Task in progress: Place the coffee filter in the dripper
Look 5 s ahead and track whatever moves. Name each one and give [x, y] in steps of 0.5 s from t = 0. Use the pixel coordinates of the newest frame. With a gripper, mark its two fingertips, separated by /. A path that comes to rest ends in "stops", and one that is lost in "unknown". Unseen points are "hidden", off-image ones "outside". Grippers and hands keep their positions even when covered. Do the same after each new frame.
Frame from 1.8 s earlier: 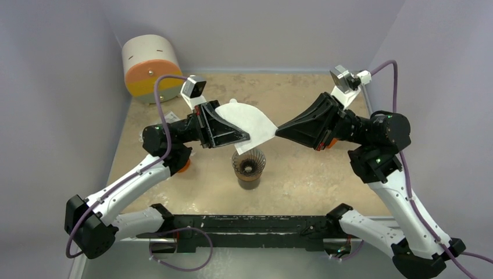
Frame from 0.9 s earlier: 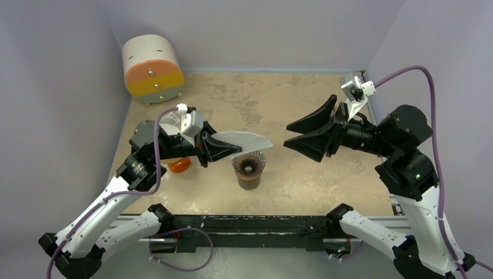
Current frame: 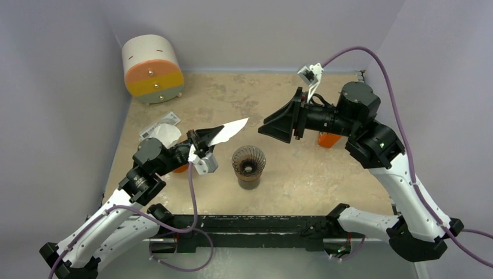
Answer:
white paper coffee filter: [227, 132] [220, 120] [213, 113] [209, 109] stops
robot's left gripper: [224, 127]/[225, 128] [216, 115]/[217, 115] [209, 108]/[210, 109] [203, 105]/[204, 106] stops
robot's right gripper: [259, 127]/[263, 120] [239, 122]/[246, 123] [221, 123]/[227, 125] [219, 121]/[225, 124] [215, 121]/[221, 123] [216, 121]/[221, 123] [216, 121]/[220, 123] [213, 123]/[218, 125] stops

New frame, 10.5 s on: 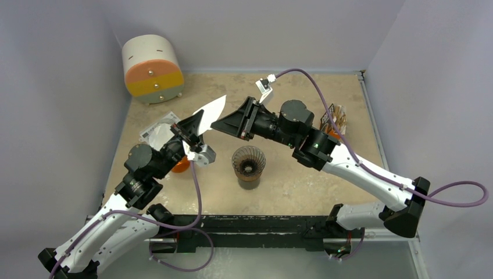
robot's left gripper: [205, 110]/[206, 111] [205, 111]/[206, 112] [206, 112]/[207, 113] [208, 113]/[209, 114] [209, 113]/[210, 114] [209, 113]/[210, 114] [210, 112]/[210, 113] [209, 113]/[210, 114] [210, 113]/[211, 114] [212, 115]/[213, 116] [216, 120]/[217, 121]

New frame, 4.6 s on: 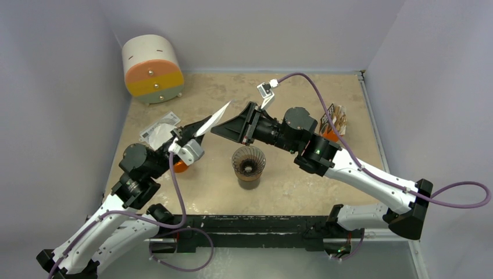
robot's left gripper: [213, 116]/[214, 117] [216, 120]/[217, 121] [216, 121]/[216, 122] [216, 123]/[216, 124] [217, 126]/[218, 127] [218, 126]/[218, 127] [218, 125]/[218, 126] [217, 124]/[218, 125] [208, 114]/[209, 115] stops
robot's right gripper: [212, 129]/[214, 130] [212, 128]/[214, 129] [209, 129]/[211, 129] [209, 129]/[211, 129] [210, 129]/[210, 129] [209, 128]/[209, 128] [210, 129]/[210, 129] [215, 133]/[215, 133] [221, 138]/[223, 138] [217, 124]/[219, 125] [214, 121]/[217, 122]

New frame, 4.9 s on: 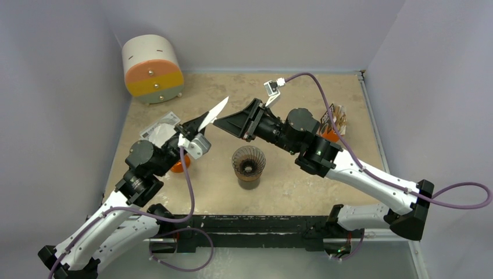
robot's left gripper: [210, 112]/[210, 113] [210, 113]/[211, 114] [211, 113]/[212, 114] [212, 113]/[213, 114] [212, 113]/[213, 114] [213, 113]/[214, 114] [215, 115]/[216, 116] [217, 118]/[218, 119] [217, 119]/[218, 120] stops

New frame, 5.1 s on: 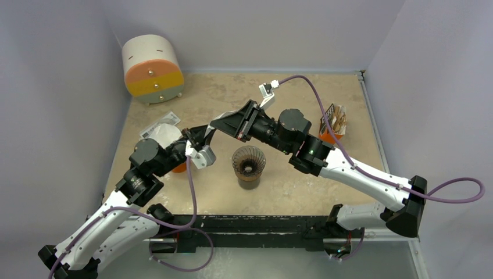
white paper coffee filter: [216, 119] [216, 119] [218, 119] [222, 121] [225, 114] [234, 110] hidden [226, 108] [228, 106] [232, 102] [235, 103]
robot's left gripper: [218, 122]/[219, 123] [219, 122]/[220, 123] [219, 120]/[219, 121] [218, 115]/[219, 116] [209, 121]/[212, 124] [192, 120]/[196, 123] [215, 118]/[221, 122] [229, 112]/[236, 116] [232, 110]/[241, 112] [232, 108]/[241, 109] [233, 110]/[234, 110]
robot's right gripper: [211, 122]/[213, 123] [211, 123]/[213, 123] [212, 123]/[212, 123] [220, 131]/[220, 131] [227, 129]/[227, 129] [239, 118]/[239, 118] [254, 119]/[254, 119] [246, 112]/[246, 112] [244, 110]/[244, 110] [245, 114]/[245, 114] [248, 121]/[248, 121]

